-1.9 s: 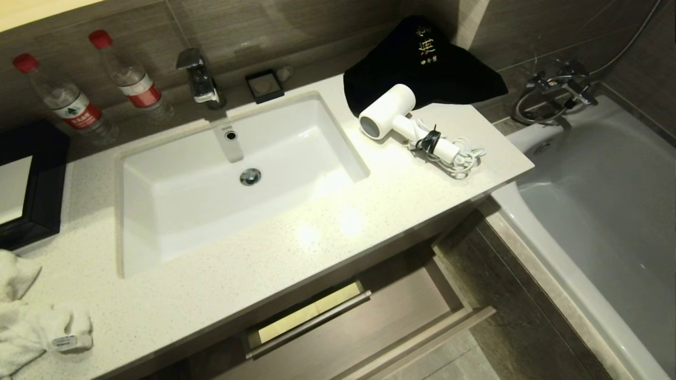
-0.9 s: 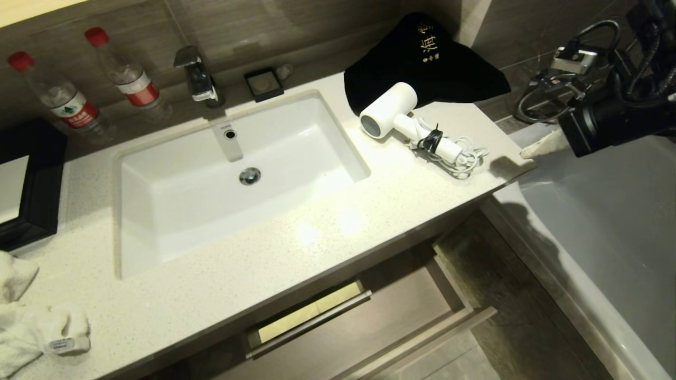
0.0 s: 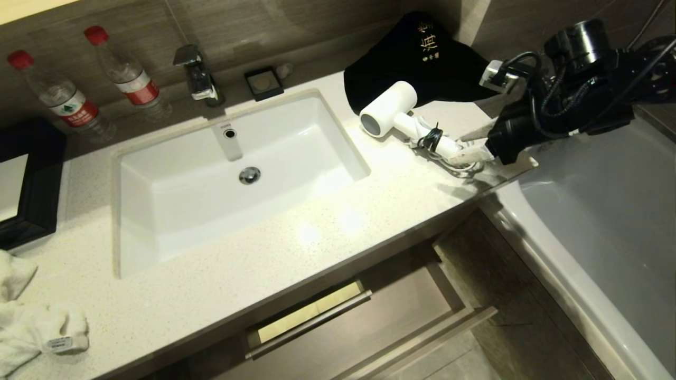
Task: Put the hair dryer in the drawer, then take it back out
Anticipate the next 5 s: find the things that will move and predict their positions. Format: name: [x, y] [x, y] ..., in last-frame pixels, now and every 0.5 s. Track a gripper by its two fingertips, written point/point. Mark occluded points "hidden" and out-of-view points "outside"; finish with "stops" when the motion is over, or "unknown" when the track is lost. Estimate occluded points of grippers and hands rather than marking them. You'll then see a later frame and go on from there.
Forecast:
white hair dryer: [414, 130] [414, 130] [414, 130] [414, 130] [416, 126] [424, 119] [439, 109] [463, 98] [526, 86] [588, 96] [614, 117]
wide wooden drawer: [336, 336] [336, 336] [336, 336] [336, 336] [336, 336] [336, 336] [335, 331] [332, 318] [325, 298] [322, 280] [320, 264]
robot's right gripper: [445, 167]/[457, 147] [434, 158]/[450, 130] [423, 164]/[440, 136] [418, 164]/[437, 136] [422, 158]/[433, 140] [432, 148]/[443, 133] [445, 143]/[457, 126] [473, 133]/[486, 115] [541, 136]/[554, 111] [628, 142]/[643, 111] [650, 176]/[665, 143]

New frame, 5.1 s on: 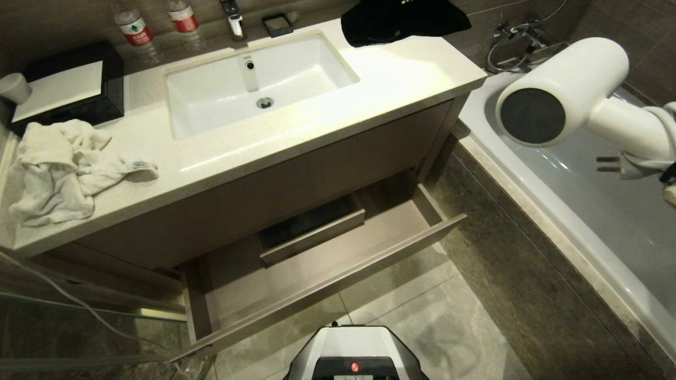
white hair dryer: [621, 122] [634, 129] [635, 135] [632, 142] [631, 144] [632, 141] [633, 138] [637, 135] stops
wide wooden drawer: [320, 260] [319, 250] [319, 246] [319, 244] [318, 241] [316, 235] [315, 230] [312, 230] [309, 236] [306, 244] [302, 250]
robot's right gripper: [656, 195]/[670, 161] [675, 209]/outside [669, 215]/outside [664, 220]/outside [661, 223]/[675, 188] [662, 222]/[675, 187] [668, 217]/outside [674, 213]/outside stops

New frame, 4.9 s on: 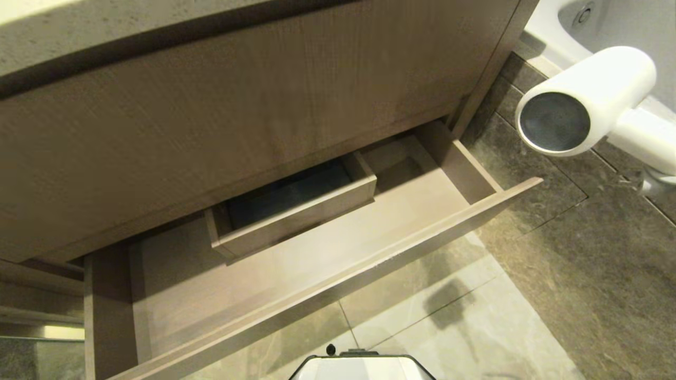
white hair dryer: [643, 136] [636, 139] [629, 139] [603, 136] [551, 146] [499, 156] [466, 156] [452, 151] [444, 152] [439, 157] [436, 160]
wide wooden drawer: [303, 249] [297, 252] [292, 255] stops
robot's right gripper: outside [672, 216]/outside [662, 221]/outside [643, 178]/[670, 154] [540, 148]/[558, 134] [493, 179]/[506, 169] [471, 177]/[484, 167] [457, 174]/[470, 164] [450, 176]/[462, 166] [445, 181]/[457, 171] [441, 184]/[454, 174]

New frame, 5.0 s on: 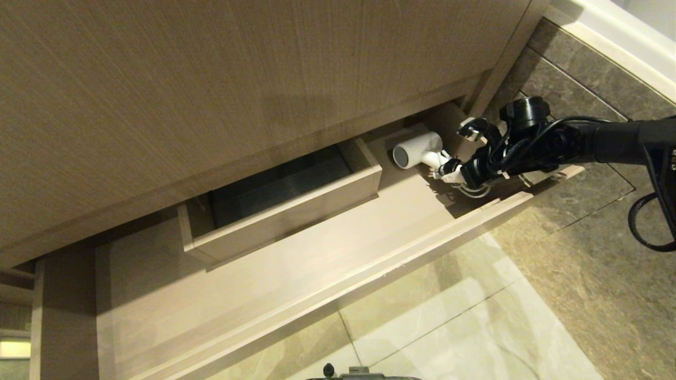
wide wooden drawer: [290, 255] [290, 255] [290, 255] [290, 255] [290, 255] [290, 255] [290, 253] [281, 232] [268, 197] [263, 186] [283, 183]
robot's right gripper: [441, 184]/[454, 174] [438, 185]/[457, 170] [458, 161]/[483, 142] [540, 215]/[556, 200] [611, 275]/[612, 274] [558, 225]/[559, 224] [544, 209]/[545, 208] [523, 171]/[524, 170] [510, 142]/[512, 141] [554, 169]/[555, 169] [624, 190]/[625, 190]

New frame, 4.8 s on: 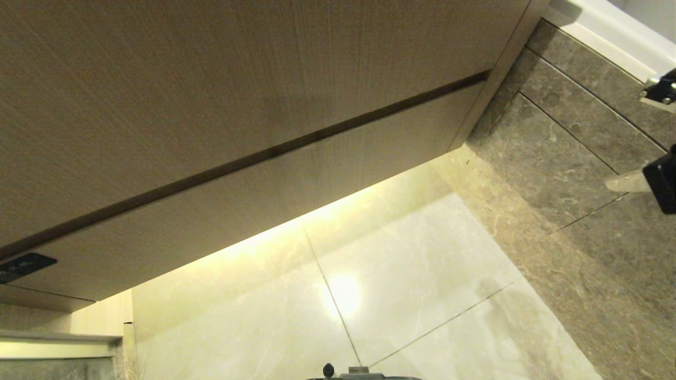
wide wooden drawer: [262, 184] [313, 181] [365, 179] [399, 177] stops
robot's right gripper: [601, 189]/[603, 189] [643, 189]/[645, 188] [653, 189]/[655, 188] [675, 227]/outside outside outside outside outside outside outside [607, 189]/[608, 188]

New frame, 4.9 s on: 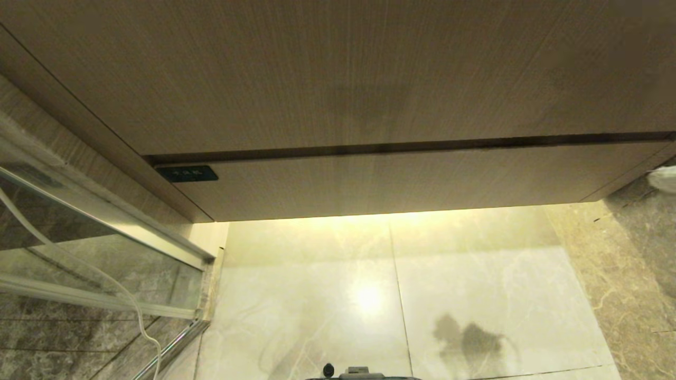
robot's right gripper: [643, 184]/[644, 183] [554, 202]/[555, 201] [490, 220]/[496, 208] [470, 206]/[482, 167] [464, 204]/[475, 155] [461, 199]/[470, 148] [459, 194]/[466, 145] [470, 200]/[475, 152] [491, 224]/[491, 174] [501, 219]/[502, 165] [501, 223]/[504, 164]

